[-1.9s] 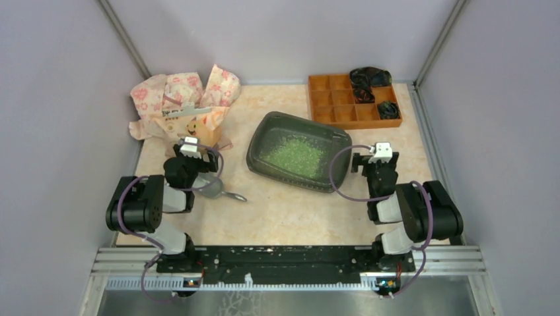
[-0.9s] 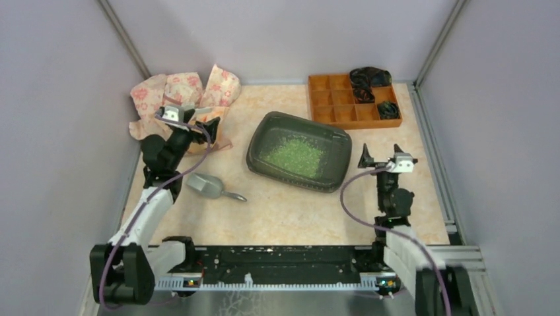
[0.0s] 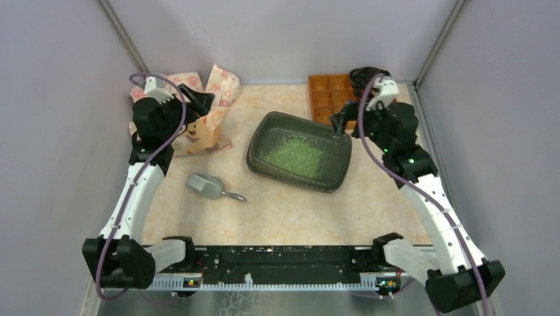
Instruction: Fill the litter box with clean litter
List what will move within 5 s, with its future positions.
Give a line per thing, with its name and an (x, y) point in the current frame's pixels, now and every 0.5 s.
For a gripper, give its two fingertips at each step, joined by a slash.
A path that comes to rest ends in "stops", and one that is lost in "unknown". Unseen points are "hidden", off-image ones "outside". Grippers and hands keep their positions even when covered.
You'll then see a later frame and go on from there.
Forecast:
dark green litter box: (299, 152) (299, 152) (299, 152) (299, 152) (299, 152) (299, 152) (299, 152) (299, 152) (304, 154) (320, 159) (329, 161)
robot's left gripper: (193, 103)/(211, 94) (178, 118)/(191, 101) (165, 115)/(176, 95) (167, 134)/(178, 113) (162, 128)/(173, 106) (171, 129)/(184, 108) (216, 122)/(232, 113) (229, 131)/(235, 128) (231, 134)/(237, 132) (234, 136)/(241, 134) (225, 128)/(245, 120)
robot's right gripper: (330, 116)/(357, 113) (284, 114)/(304, 105) (268, 116)/(284, 107) (275, 125)/(290, 116) (306, 123)/(328, 113) (300, 118)/(318, 108) (320, 139)/(343, 136) (317, 156)/(328, 156) (317, 158)/(328, 159) (339, 166)/(350, 168) (340, 152)/(353, 154)

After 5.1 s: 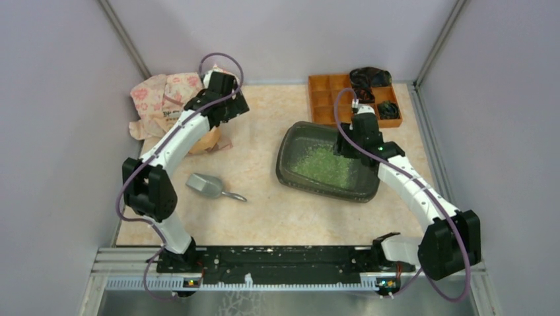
peach litter bag with cartoon print: (196, 132) (196, 132) (196, 132) (196, 132) (196, 132) (196, 132) (195, 133) (194, 136) (197, 140) (225, 149) (241, 158)
grey bag clip: (186, 113) (190, 113) (191, 115) (190, 115) (189, 115) (187, 115) (187, 115) (189, 121) (194, 127) (221, 133) (237, 141)
robot's left gripper: (219, 117)/(241, 107) (179, 120)/(192, 100) (182, 129)/(192, 108) (179, 122)/(188, 101) (181, 129)/(188, 107) (174, 129)/(178, 107) (172, 126)/(175, 108) (174, 136)/(177, 115) (177, 131)/(177, 131) (205, 128)/(205, 128) (229, 132)/(229, 132)
robot's right gripper: (336, 147)/(349, 148) (324, 147)/(337, 147) (318, 147)/(331, 146) (313, 148)/(326, 147) (309, 150)/(321, 148) (307, 153)/(319, 151) (304, 156)/(316, 153) (304, 156)/(316, 153) (303, 157)/(316, 154) (295, 152)/(309, 147) (272, 154)/(291, 140)

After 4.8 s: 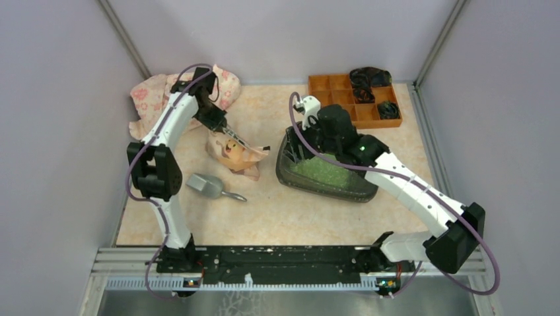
peach litter bag with cartoon print: (236, 154) (244, 161) (245, 163) stops
robot's left gripper: (225, 131)/(225, 131) (239, 141)/(239, 141) (246, 144)/(246, 144) stops
robot's right gripper: (283, 151)/(298, 142) (264, 165)/(287, 149) (259, 158)/(281, 148) (240, 158)/(260, 148) (240, 153)/(254, 145) (238, 155)/(250, 147) (240, 155)/(247, 151) (238, 152)/(246, 147) (239, 149)/(244, 146) stops

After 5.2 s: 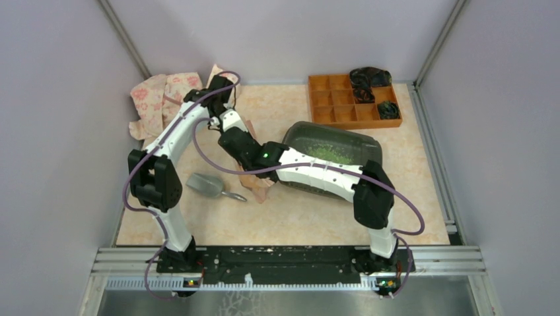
grey bag clip: hidden hidden hidden hidden hidden hidden (263, 123) (264, 135) (263, 140) stops
robot's left gripper: (246, 142)/(246, 142) (232, 144)/(245, 135) (237, 134)/(238, 134) (238, 134)/(238, 134) (236, 134)/(236, 134) (227, 135)/(227, 135) (223, 141)/(223, 141) (223, 140)/(223, 140) (225, 139)/(225, 139) stops
robot's right gripper: (241, 148)/(246, 145) (242, 149)/(246, 146) (243, 150)/(247, 147) (243, 150)/(248, 147) (250, 133)/(254, 131) (272, 105)/(277, 104) (258, 113)/(261, 112) (252, 121)/(265, 117) (257, 140)/(268, 135) (250, 157)/(259, 153) (251, 153)/(258, 150)

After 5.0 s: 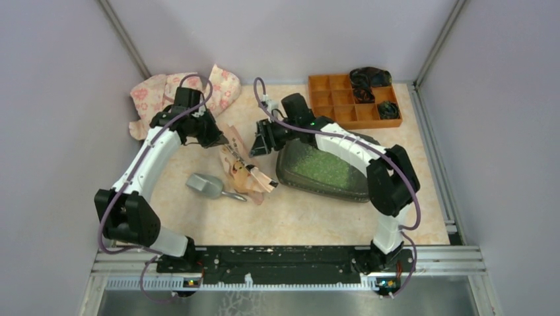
peach litter bag with cartoon print: (243, 167) (244, 168) (244, 168) (245, 168) (247, 165) (250, 162) (251, 141) stops
robot's left gripper: (228, 141)/(228, 141) (226, 145)/(226, 145) (227, 144)/(227, 144) (227, 143)/(227, 143) (229, 141)/(229, 141) (232, 133)/(232, 133) (230, 133)/(230, 133) (225, 132)/(225, 132) (217, 126)/(217, 126) stops
robot's right gripper: (250, 154)/(257, 151) (245, 131)/(252, 130) (248, 138)/(255, 138) (249, 148)/(254, 149) (243, 161)/(247, 161) (248, 173)/(256, 172) (252, 125)/(260, 125) (249, 140)/(254, 140) (232, 143)/(235, 140) (250, 95)/(258, 94) (262, 116)/(269, 121)

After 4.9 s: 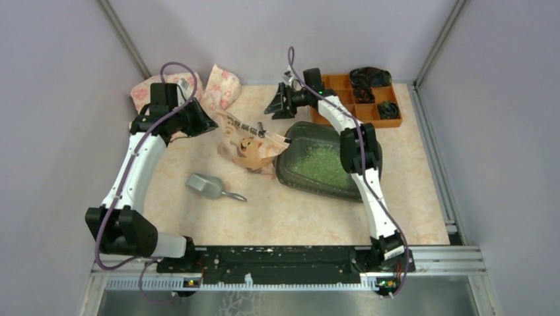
robot's right gripper: (264, 114)/(271, 119) (254, 128)/(259, 133) (249, 124)/(249, 130) (250, 130)/(247, 135) (239, 110)/(241, 116) (268, 106)/(286, 103) (262, 115)/(276, 115) (246, 139)/(257, 142) (239, 133)/(247, 134) (233, 144)/(241, 144) (246, 124)/(249, 124)

